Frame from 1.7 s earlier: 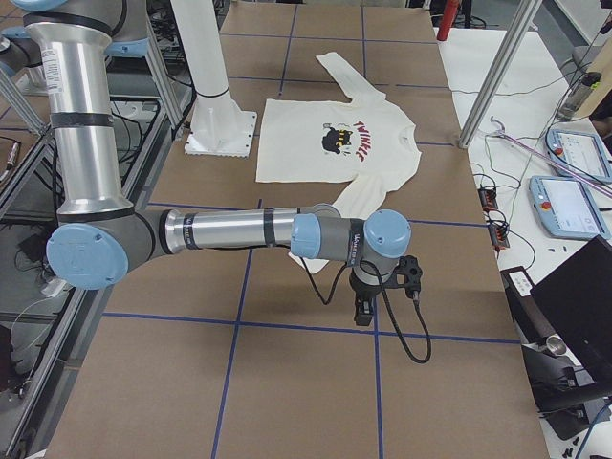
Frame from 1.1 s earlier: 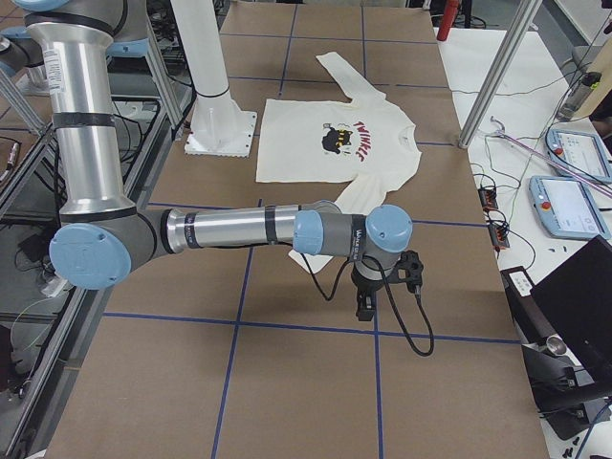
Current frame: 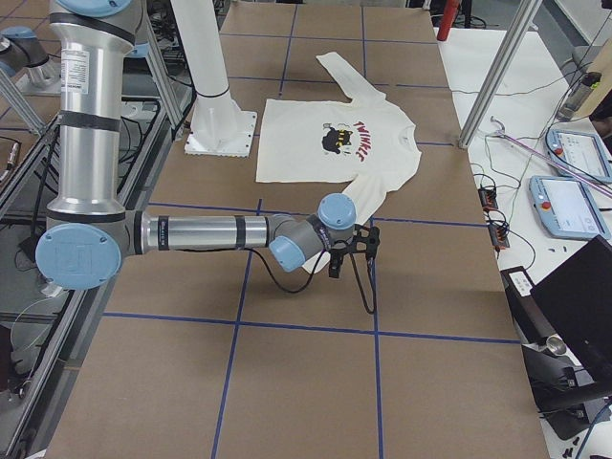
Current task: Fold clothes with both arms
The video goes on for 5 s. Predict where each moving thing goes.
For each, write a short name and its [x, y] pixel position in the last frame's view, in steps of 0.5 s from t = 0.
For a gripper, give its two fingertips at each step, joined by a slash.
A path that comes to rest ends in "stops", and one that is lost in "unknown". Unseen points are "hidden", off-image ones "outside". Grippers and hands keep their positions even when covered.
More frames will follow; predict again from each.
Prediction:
robot's right gripper: [341, 243]/[336, 271] [322, 241]/[320, 266] [306, 241]/[305, 264] [305, 247]/[304, 271] [306, 252]/[305, 273] [305, 259]/[305, 266] [309, 253]/[309, 254] [331, 220]/[331, 221] [366, 173]/[366, 174] [386, 136]/[386, 137] [382, 111]/[382, 111]

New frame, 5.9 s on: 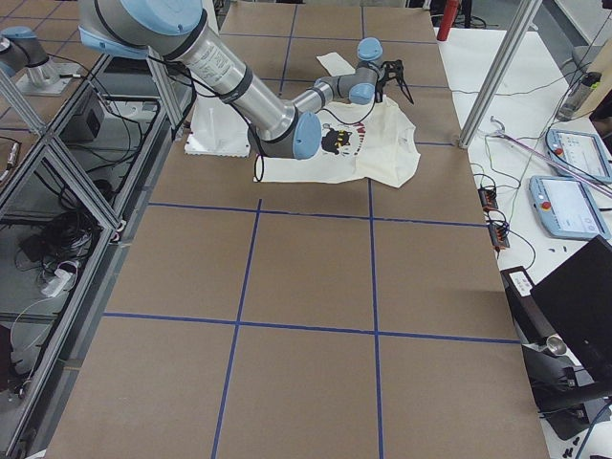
robot's left gripper: outside outside outside outside outside [351, 6]/[352, 12] [336, 27]/[340, 33] [327, 48]/[333, 54] [324, 51]/[330, 59] stops
robot's right gripper: [380, 99]/[380, 100] [376, 96]/[376, 97] [375, 95]/[375, 96] [372, 88]/[372, 100] [371, 88]/[370, 107] [372, 100]/[369, 117] [374, 128]/[374, 146] [379, 150]/[380, 170] stops

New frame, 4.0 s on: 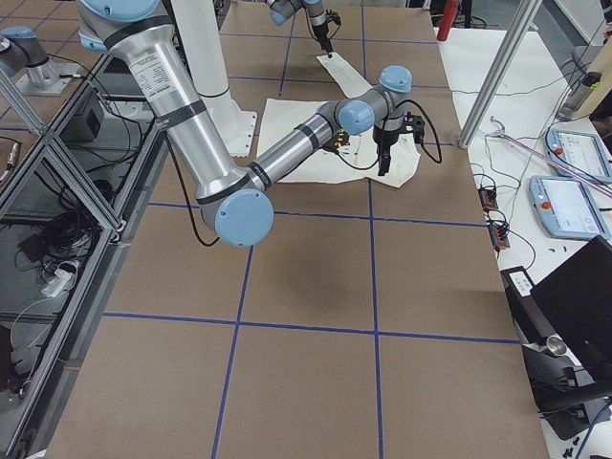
robot's left gripper: [324, 51]/[330, 59] [324, 52]/[329, 59] [325, 54]/[329, 59] [327, 57]/[328, 58] [327, 57]/[328, 57] [325, 49]/[325, 49] [319, 40]/[319, 41] [319, 44]/[319, 44] [336, 52]/[337, 52] [358, 61]/[358, 61] [387, 80]/[387, 80]
robot's right gripper: [379, 155]/[381, 175] [379, 154]/[380, 174] [378, 153]/[380, 174] [378, 153]/[380, 174] [377, 153]/[379, 173] [374, 155]/[376, 176] [374, 155]/[375, 176] [372, 159]/[373, 180] [368, 173]/[369, 195] [366, 196]/[368, 219] [364, 204]/[365, 227]

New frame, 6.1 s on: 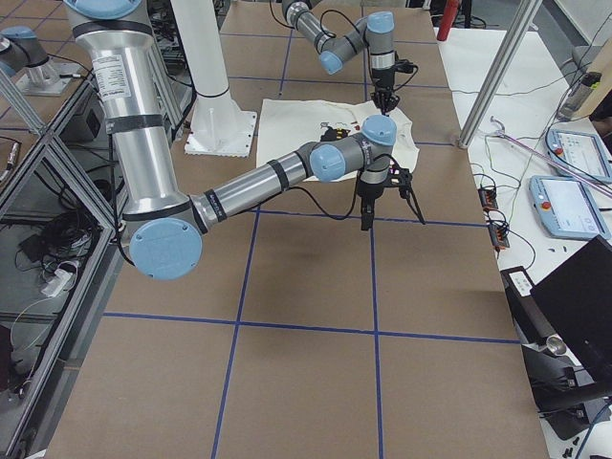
robot's left gripper: [385, 123]/[386, 123] [379, 144]/[386, 146] [373, 139]/[385, 145] [360, 121]/[367, 130] [342, 86]/[342, 95] [333, 67]/[331, 76] [330, 61]/[328, 70] stops
robot's right gripper: [364, 206]/[364, 229] [364, 205]/[364, 228] [364, 202]/[364, 225] [352, 180]/[350, 202] [325, 159]/[320, 178] [290, 158]/[282, 175] [267, 166]/[259, 182] [264, 170]/[256, 186] [264, 174]/[256, 189] [263, 176]/[257, 188] [262, 175]/[258, 183]

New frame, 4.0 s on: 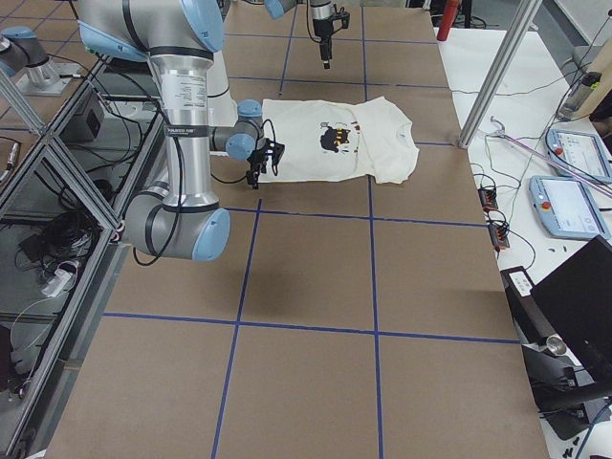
robot's left gripper: [330, 61]/[327, 70] [330, 61]/[327, 70] [330, 61]/[327, 70] [330, 61]/[327, 70] [314, 71]/[315, 80] [275, 90]/[280, 100] [264, 93]/[269, 104] [264, 95]/[269, 107] [264, 98]/[268, 109] [265, 102]/[268, 107] [266, 104]/[267, 106]
robot's right gripper: [264, 174]/[256, 189] [263, 176]/[257, 188] [262, 175]/[258, 183] [261, 176]/[259, 179] [262, 170]/[262, 171] [265, 164]/[265, 165] stops

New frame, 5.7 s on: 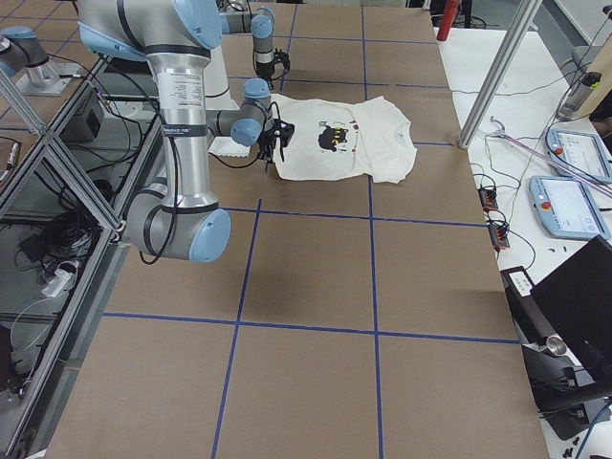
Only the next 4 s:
white long-sleeve printed shirt: [338, 139] [332, 137] [326, 136] [329, 137] [334, 138] [341, 139] [346, 139] stops
robot's left gripper: [268, 100]/[269, 100] [269, 90]/[269, 91] [257, 83]/[257, 83] [254, 80]/[254, 81] [270, 78]/[270, 78] [300, 79]/[300, 79] [325, 77]/[326, 77] [335, 82]/[336, 83] [353, 87]/[354, 88]
robot's right gripper: [271, 162]/[270, 163] [266, 153]/[266, 154] [249, 146]/[248, 147] [247, 144]/[247, 145] [275, 145]/[275, 146] [311, 144]/[310, 145] [336, 147]/[336, 147] [357, 150]/[356, 151] [366, 153]/[366, 154]

